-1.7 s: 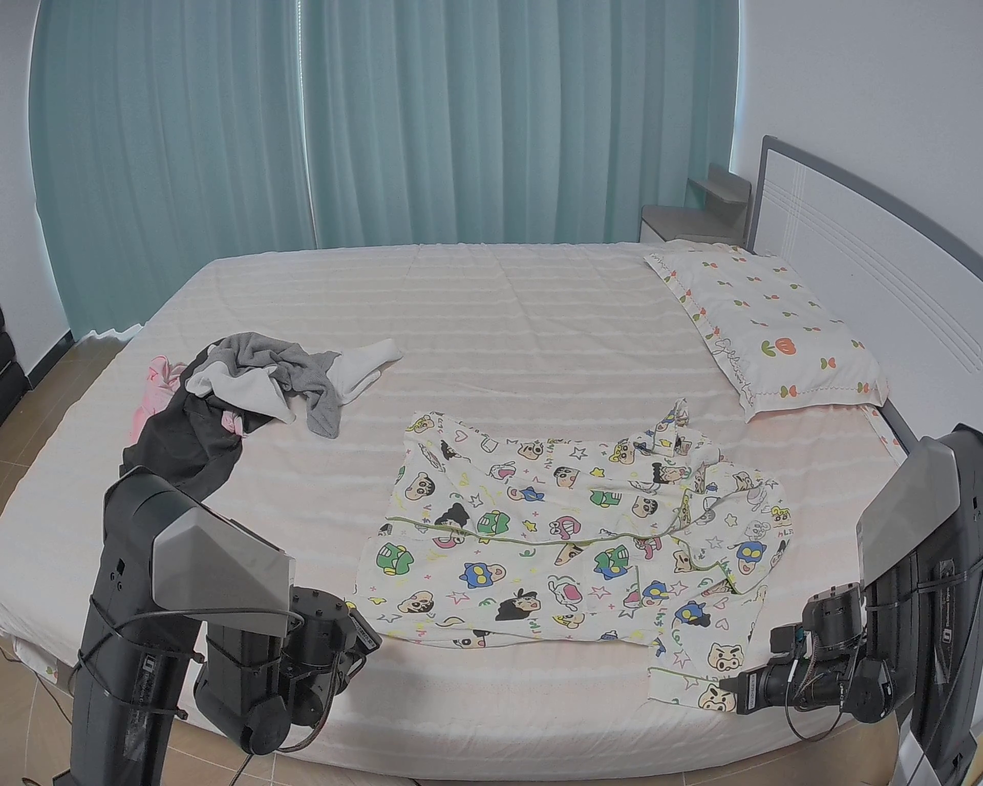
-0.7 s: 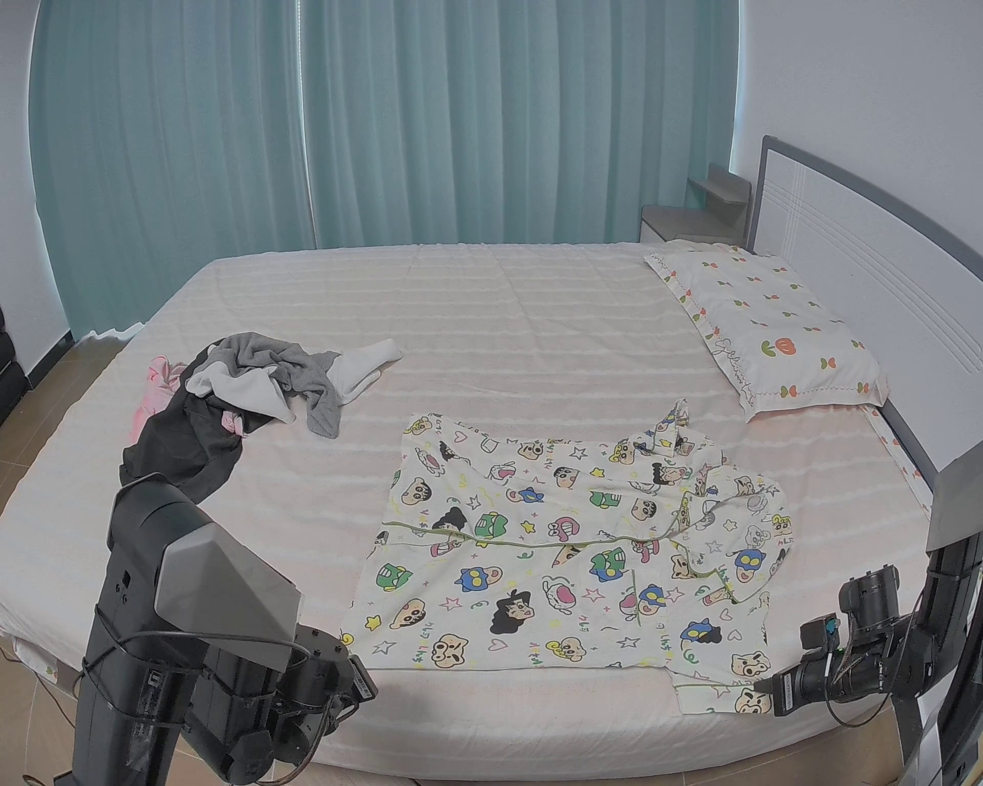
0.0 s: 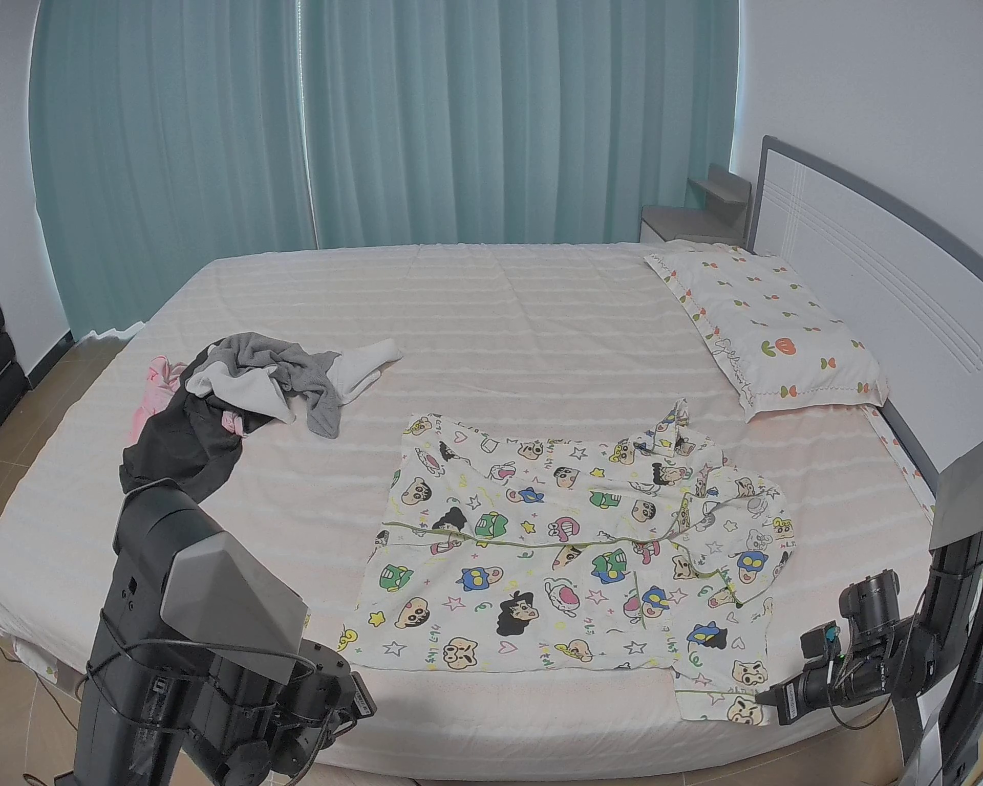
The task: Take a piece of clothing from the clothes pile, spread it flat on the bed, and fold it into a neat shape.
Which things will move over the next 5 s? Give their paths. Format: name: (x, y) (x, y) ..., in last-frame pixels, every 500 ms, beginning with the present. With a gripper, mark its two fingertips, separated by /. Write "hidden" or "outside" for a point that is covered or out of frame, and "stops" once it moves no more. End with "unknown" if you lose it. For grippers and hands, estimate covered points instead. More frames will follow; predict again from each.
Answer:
white cartoon-print pajama shirt: (574, 556) (577, 573) (579, 590) (581, 608) (557, 616) (538, 623) (538, 628) stops
robot's left gripper: (341, 679)/(344, 678) (335, 643)/(338, 641) (332, 628)/(335, 626) (338, 626)/(341, 624) (339, 627)/(342, 625) (336, 624)/(339, 622) (333, 623)/(336, 621) (330, 623)/(333, 621) stops
robot's right gripper: (756, 700)/(770, 692) (746, 679)/(798, 659) (746, 650)/(797, 637) (745, 651)/(796, 638) (745, 653)/(795, 640) (744, 642)/(795, 630) (710, 514)/(752, 534) (635, 436)/(676, 474) (612, 476)/(656, 510) (609, 488)/(654, 520) (602, 402)/(637, 444)

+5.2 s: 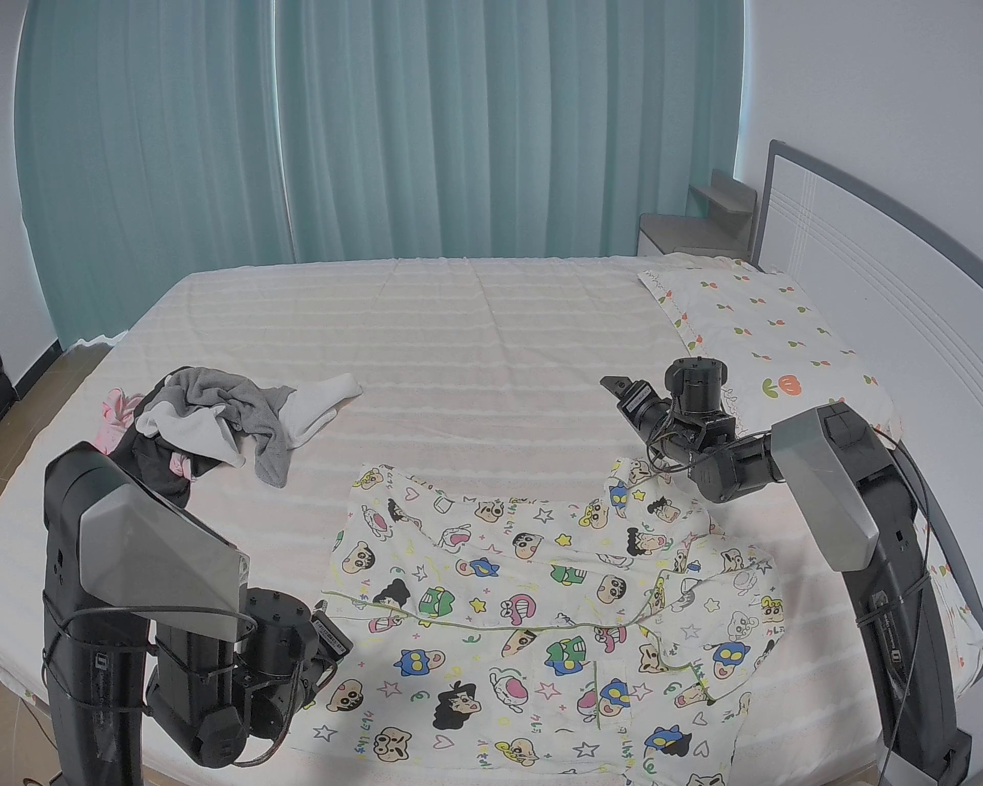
robot's right gripper: (608, 385)/(641, 428) (654, 425)/(694, 456) (656, 472)/(704, 488) (686, 484)/(688, 484) (691, 478)/(693, 479) (648, 475)/(697, 486) (668, 492)/(672, 492) (698, 490)/(700, 490) (679, 462)/(722, 476) (618, 449)/(669, 462) (588, 459)/(642, 466)

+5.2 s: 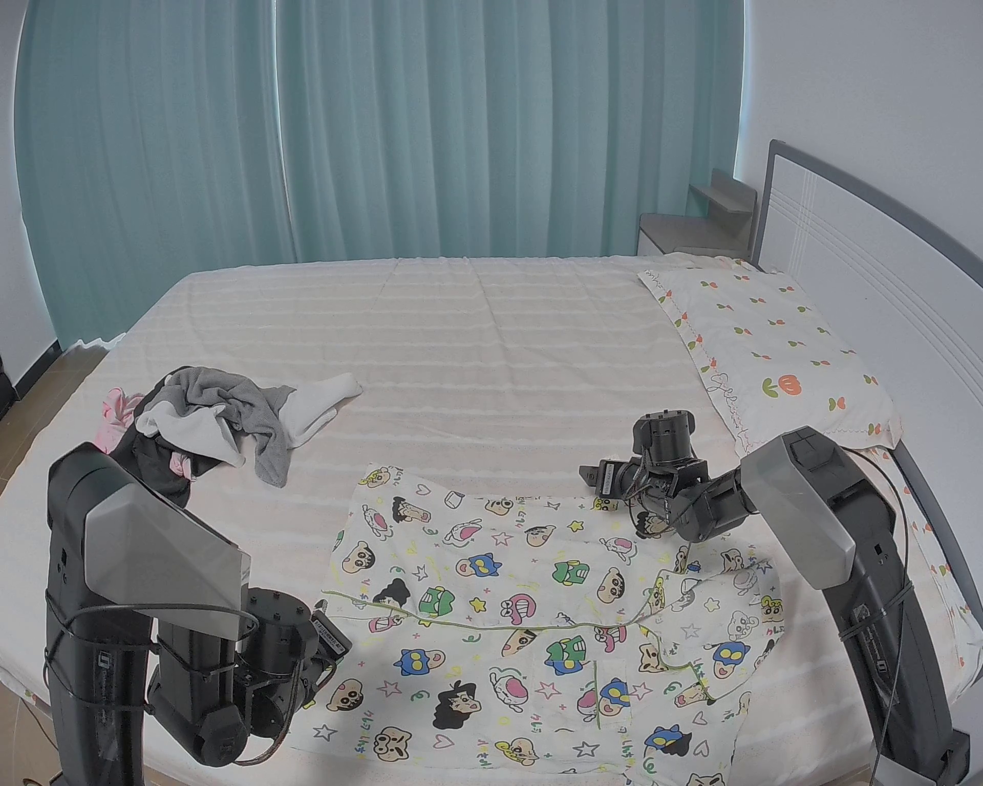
white cartoon-print pajama shirt: (539, 632) (539, 631) (539, 630) (539, 631) (538, 626) (532, 609) (528, 596) (550, 597) (567, 600) stops
robot's left gripper: (321, 626)/(324, 624) (321, 626)/(324, 624) (321, 627)/(324, 625) (321, 626)/(324, 624) (321, 624)/(324, 622) (317, 600)/(319, 597) (307, 577)/(309, 575) (310, 588)/(313, 586) (350, 599)/(353, 597) (356, 594)/(358, 593) (349, 590)/(365, 584)
robot's right gripper: (589, 469)/(632, 473) (611, 445)/(613, 446) (600, 438)/(613, 440) (596, 442)/(650, 457) (653, 469)/(704, 491) (702, 531)/(739, 565) (725, 542)/(754, 581) (726, 542)/(755, 581) (725, 544)/(754, 583) stops

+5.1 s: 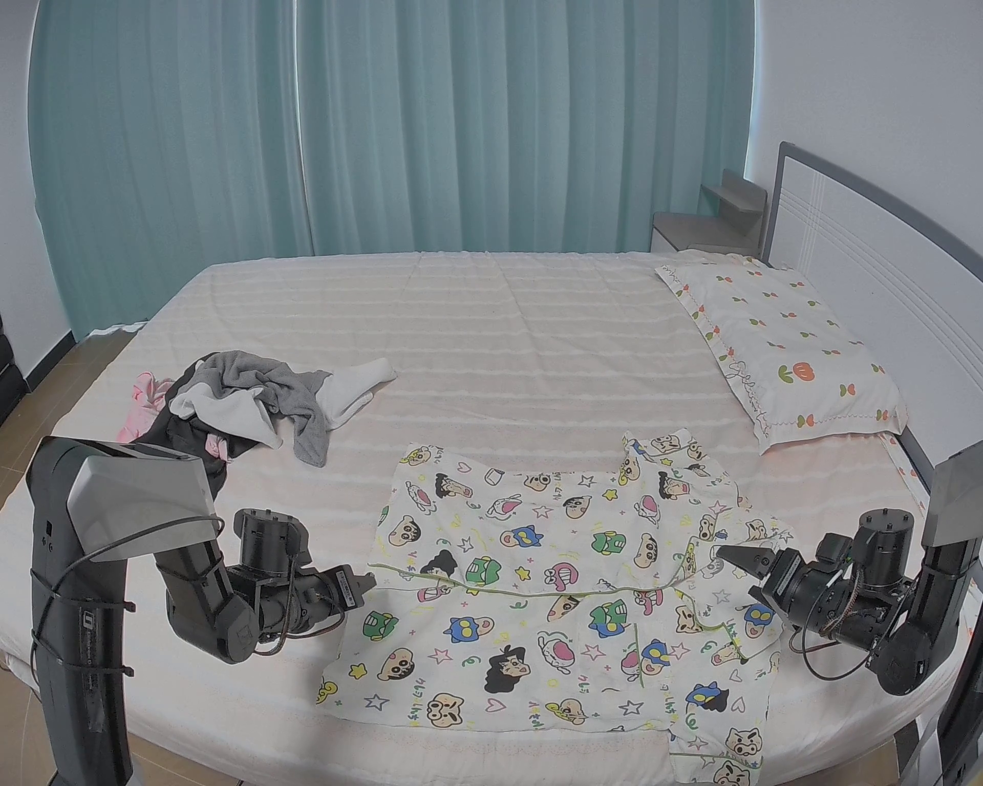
white cartoon-print pajama shirt: (567, 600) (567, 600) (567, 600) (567, 600) (566, 600) (564, 599) (563, 587) (561, 566) (560, 551) (559, 536) (559, 536)
robot's left gripper: (340, 592)/(378, 579) (354, 599)/(411, 584) (355, 603)/(407, 591) (364, 593)/(367, 592) (352, 573)/(354, 572) (323, 584)/(377, 564) (309, 623)/(361, 586) (321, 664)/(375, 625) (319, 655)/(373, 617) (336, 639)/(391, 600) (342, 632)/(395, 599)
robot's right gripper: (722, 551)/(752, 589) (722, 551)/(752, 589) (722, 551)/(752, 590) (721, 552)/(752, 590) (722, 552)/(752, 590) (722, 551)/(753, 589) (730, 539)/(763, 572) (730, 575)/(766, 604) stops

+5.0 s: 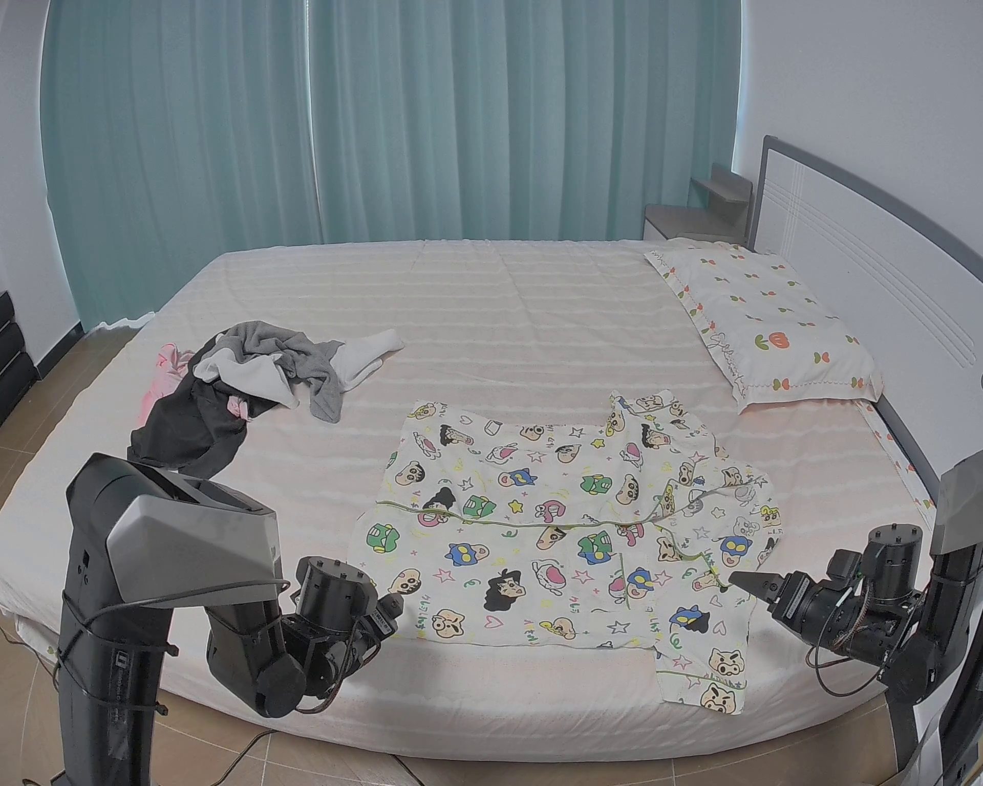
robot's left gripper: (342, 632)/(395, 599) (358, 612)/(361, 611) (354, 607)/(356, 605) (353, 606)/(356, 605) (352, 607)/(355, 605) (352, 608)/(354, 607) (351, 619)/(353, 618) (348, 637)/(351, 636) (348, 641)/(351, 640) (325, 634)/(386, 622) (330, 618)/(388, 610)
robot's right gripper: (734, 576)/(771, 606) (731, 653)/(783, 654) (725, 708)/(774, 681) (700, 707)/(749, 677) (693, 717)/(741, 688) (721, 701)/(724, 700) (731, 715)/(734, 713) (740, 725)/(743, 724) stops

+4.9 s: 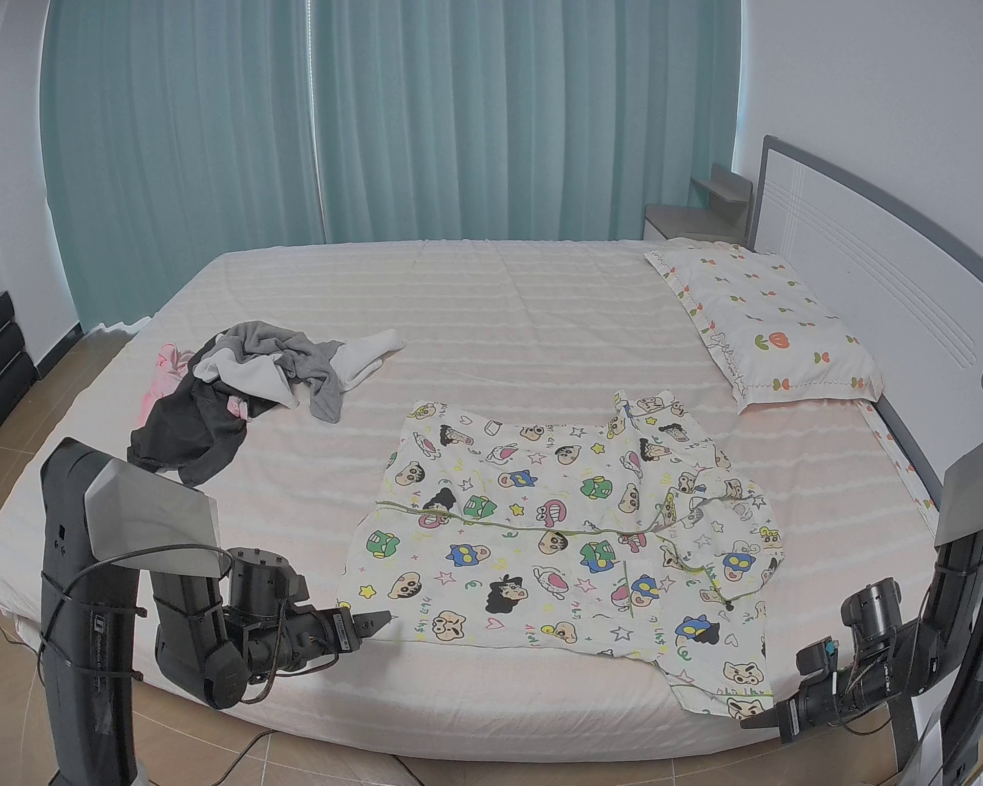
white cartoon-print pajama shirt: (565, 542) (565, 542) (564, 551) (563, 559) (562, 568) (563, 564) (567, 552) (568, 543) (566, 534) (565, 526) (565, 522)
robot's left gripper: (328, 621)/(386, 613) (348, 621)/(398, 615) (357, 622)/(360, 621) (347, 638)/(350, 638) (339, 668)/(342, 668) (335, 643)/(338, 643) (349, 603)/(352, 602) (364, 558)/(368, 557) (368, 543)/(371, 542) (369, 541)/(371, 540) (377, 529)/(379, 527)
robot's right gripper: (743, 725)/(745, 724) (744, 723)/(747, 722) (748, 731)/(750, 729) (753, 741)/(755, 740) (759, 761)/(761, 760) (765, 718)/(767, 716) (768, 653)/(770, 651) (759, 580)/(761, 579) (751, 545)/(753, 545) (746, 512)/(749, 512) (741, 495)/(743, 495)

